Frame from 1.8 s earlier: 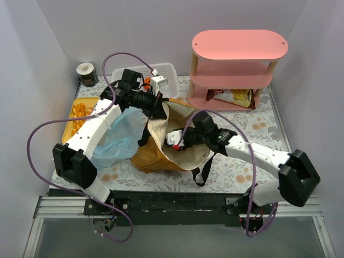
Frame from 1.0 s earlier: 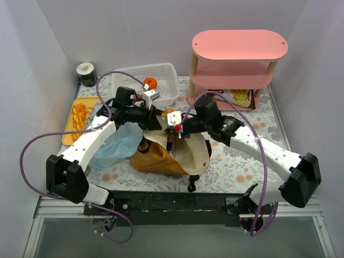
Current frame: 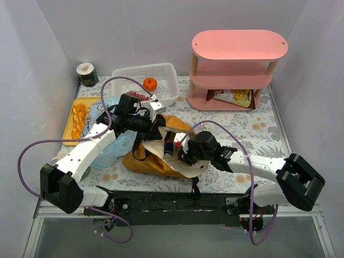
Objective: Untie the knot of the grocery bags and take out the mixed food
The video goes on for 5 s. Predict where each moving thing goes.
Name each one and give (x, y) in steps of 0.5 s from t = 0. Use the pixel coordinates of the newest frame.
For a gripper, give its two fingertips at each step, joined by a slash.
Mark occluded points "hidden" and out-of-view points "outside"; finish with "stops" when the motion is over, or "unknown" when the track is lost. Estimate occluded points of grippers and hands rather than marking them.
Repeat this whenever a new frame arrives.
orange tote bag with black handles: (164, 147) (160, 142) (155, 141) (155, 145) (156, 149) (155, 145) (150, 135) (143, 131) (151, 139) (161, 143) (167, 146)
light blue plastic bag: (109, 133) (103, 131) (96, 129) (96, 129) (96, 129) (96, 129) (93, 127) (86, 123) (80, 123) (84, 121) (96, 126)
robot's left gripper: (162, 137)/(162, 138) (158, 127)/(158, 128) (154, 127)/(155, 128) (158, 134)/(158, 135) (156, 138)/(157, 138) (160, 132)/(160, 132) (154, 115)/(154, 115) (147, 111)/(148, 111) (154, 120)/(154, 120) (154, 144)/(154, 145) (153, 113)/(164, 126)
robot's right gripper: (178, 157)/(180, 150) (157, 138)/(170, 128) (150, 143)/(161, 136) (167, 139)/(167, 139) (173, 143)/(173, 143) (156, 144)/(166, 134) (142, 134)/(154, 128) (128, 128)/(141, 123) (138, 133)/(139, 132) (173, 149)/(173, 149) (176, 148)/(176, 148)

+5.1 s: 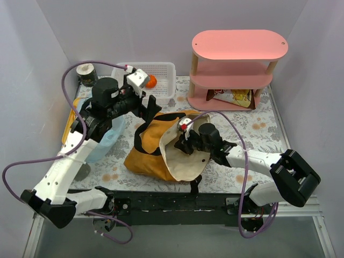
orange tote bag with black handles: (168, 147) (167, 144) (165, 138) (163, 135) (161, 137) (160, 137) (160, 135) (158, 128) (160, 144) stops
light blue plastic bag: (101, 129) (106, 129) (109, 131) (110, 133) (109, 134) (109, 132) (109, 132) (109, 127) (107, 133) stops
robot's left gripper: (146, 94)/(162, 108) (135, 125)/(150, 129) (138, 139)/(151, 140) (146, 138)/(147, 138) (144, 127)/(145, 127) (144, 122)/(145, 123) (146, 119)/(147, 119) (146, 106)/(147, 107) (145, 129)/(146, 130) stops
robot's right gripper: (174, 145)/(175, 144) (170, 142)/(173, 139) (163, 142)/(172, 138) (158, 135)/(167, 132) (176, 143)/(185, 139) (174, 135)/(183, 132) (176, 138)/(186, 136) (177, 138)/(187, 136) (175, 141)/(184, 138) (156, 156)/(165, 147) (162, 147)/(162, 147)

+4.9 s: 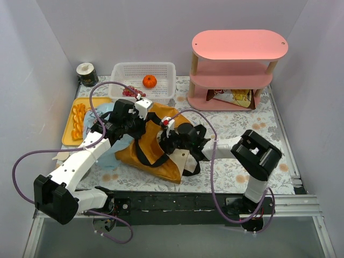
orange tote bag with black handles: (158, 144) (163, 148) (162, 147) (161, 149) (162, 150) stops
blue and silver drink can: hidden hidden hidden (193, 146) (199, 123) (202, 87) (198, 78) (194, 74) (191, 78) (190, 80) (189, 80)
light blue plastic bag: (108, 134) (109, 133) (109, 133) (109, 133) (113, 132) (121, 132) (117, 132) (115, 132) (116, 131) stops
robot's left gripper: (145, 131)/(146, 132) (146, 135)/(146, 136) (145, 135)/(145, 136) (144, 134)/(146, 134) (143, 93)/(160, 104) (163, 96)/(175, 106) (133, 101)/(150, 117) (168, 85)/(182, 90) (178, 65)/(189, 68) (176, 70)/(188, 72) (173, 73)/(185, 72)
robot's right gripper: (156, 146)/(156, 146) (168, 156)/(172, 148) (168, 154)/(171, 147) (189, 158)/(192, 149) (216, 134)/(219, 122) (203, 93)/(211, 84) (200, 89)/(208, 80) (196, 83)/(204, 73) (191, 87)/(198, 78) stops

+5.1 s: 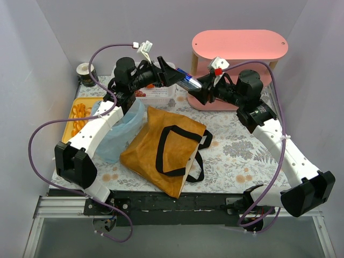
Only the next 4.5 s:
blue and silver drink can: (188, 81) (185, 85) (179, 95) (181, 93) (187, 84) (203, 62) (220, 39) (225, 30) stops
robot's left gripper: (175, 75)/(186, 75) (180, 76)/(185, 78) (179, 84)/(184, 89) (182, 77)/(187, 85) (182, 77)/(187, 84) (160, 37)/(179, 51) (151, 39)/(172, 51) (153, 46)/(173, 58) (153, 50)/(173, 62) (154, 55)/(172, 66)
robot's right gripper: (189, 89)/(196, 79) (188, 92)/(194, 82) (185, 102)/(195, 83) (179, 100)/(189, 85) (176, 92)/(180, 85) (192, 76)/(198, 69) (219, 34)/(229, 28) (219, 29)/(230, 24) (216, 30)/(234, 21) (221, 47)/(240, 38)

